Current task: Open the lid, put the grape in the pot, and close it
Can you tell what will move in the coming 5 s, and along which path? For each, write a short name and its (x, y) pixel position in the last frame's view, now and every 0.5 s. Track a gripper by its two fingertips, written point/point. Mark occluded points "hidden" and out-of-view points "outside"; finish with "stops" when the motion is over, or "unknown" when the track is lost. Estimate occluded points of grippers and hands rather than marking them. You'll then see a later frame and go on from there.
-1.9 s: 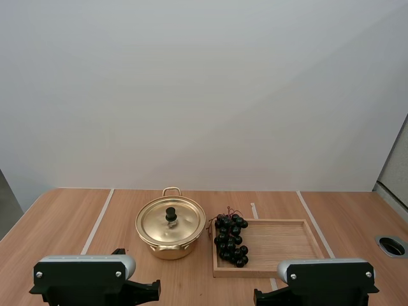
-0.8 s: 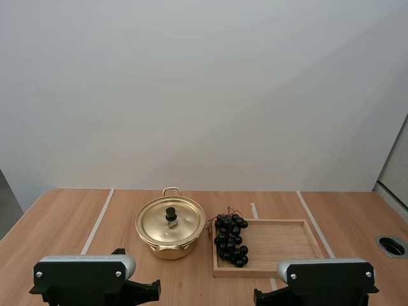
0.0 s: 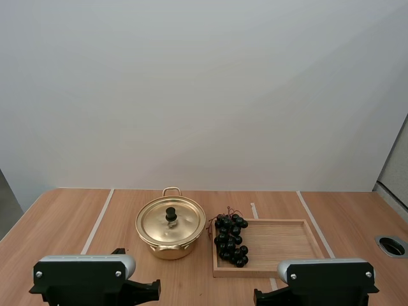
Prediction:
gold pot lid with black knob: (170, 221) (170, 221) (170, 221) (170, 221) (170, 221) (170, 221) (170, 221) (170, 221) (170, 221) (171, 219) (169, 197)
robot's left gripper: (120, 257)/(120, 257) (105, 213)/(105, 213) (91, 189)/(91, 189) (60, 190)/(116, 193) (81, 188)/(129, 209) (115, 166)/(148, 183) (138, 166)/(164, 184) (157, 190)/(176, 208) (168, 204)/(186, 222) (173, 212)/(180, 219) (168, 176)/(176, 183)
robot's right gripper: (293, 269)/(293, 269) (304, 227)/(305, 227) (311, 210)/(312, 210) (287, 215)/(334, 215) (284, 228)/(330, 228) (283, 231)/(328, 231) (262, 232)/(300, 229) (254, 230)/(288, 226) (250, 228)/(284, 224) (248, 227)/(282, 224) (241, 224)/(273, 220)

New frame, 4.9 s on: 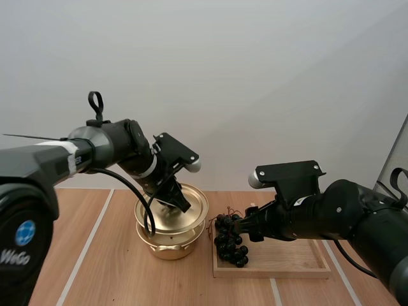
gold pot lid with black knob: (171, 208) (160, 153) (150, 110) (150, 113) (148, 96) (139, 51) (125, 14) (116, 13) (108, 11) (103, 17) (128, 78)
bunch of dark grapes: (230, 239) (230, 239) (230, 239) (231, 239) (232, 232) (218, 213) (186, 196) (180, 208) (175, 221) (173, 227) (173, 228)
robot's left gripper: (172, 197)/(179, 204) (154, 108)/(165, 117) (146, 95)/(158, 105) (145, 96)/(158, 106) (145, 93)/(158, 103) (130, 28)/(147, 41) outside outside outside outside/(112, 4) (121, 47)/(136, 58)
robot's right gripper: (244, 225)/(278, 221) (235, 226)/(265, 222) (218, 225)/(245, 222) (216, 235)/(241, 231) (221, 234)/(237, 228) (221, 195)/(230, 191) (162, 182)/(170, 178) (160, 213)/(167, 209) (153, 225)/(177, 207) (199, 192)/(202, 190) (241, 213)/(241, 213)

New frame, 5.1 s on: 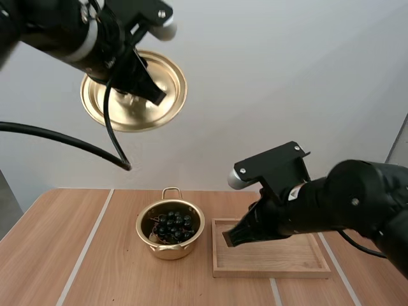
gold pot lid with black knob: (134, 91) (151, 148) (168, 205) (169, 214) (168, 221) stops
robot's left gripper: (128, 65)/(142, 75) (161, 164)/(169, 172) (170, 194)/(176, 201) (171, 205)/(177, 212) (170, 210)/(176, 218) (171, 208)/(177, 215) (167, 207)/(182, 224) (162, 175)/(181, 198) (127, 149)/(157, 182) (136, 184)/(136, 185) (132, 183)/(132, 183)
robot's right gripper: (245, 220)/(245, 220) (262, 237)/(263, 237) (263, 238)/(263, 238) (261, 238)/(261, 238) (258, 238)/(258, 238) (257, 238)/(257, 238) (257, 238)/(257, 238) (257, 223)/(257, 223) (257, 212)/(257, 212) (261, 204)/(261, 204) (266, 201)/(266, 201)

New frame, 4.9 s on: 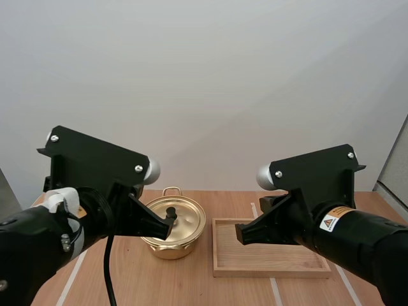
robot's left gripper: (137, 191)/(137, 191) (106, 155)/(106, 155) (95, 157)/(95, 157) (91, 165)/(91, 165) (110, 200)/(110, 200) (119, 235)/(119, 235) (124, 248)/(124, 248) (127, 258)/(127, 258) stops
robot's right gripper: (263, 205)/(263, 205) (293, 167)/(294, 167) (318, 158)/(318, 158) (323, 165)/(323, 165) (311, 190)/(311, 190) (293, 248)/(293, 248) (287, 264)/(287, 264) (290, 269)/(290, 269) stops

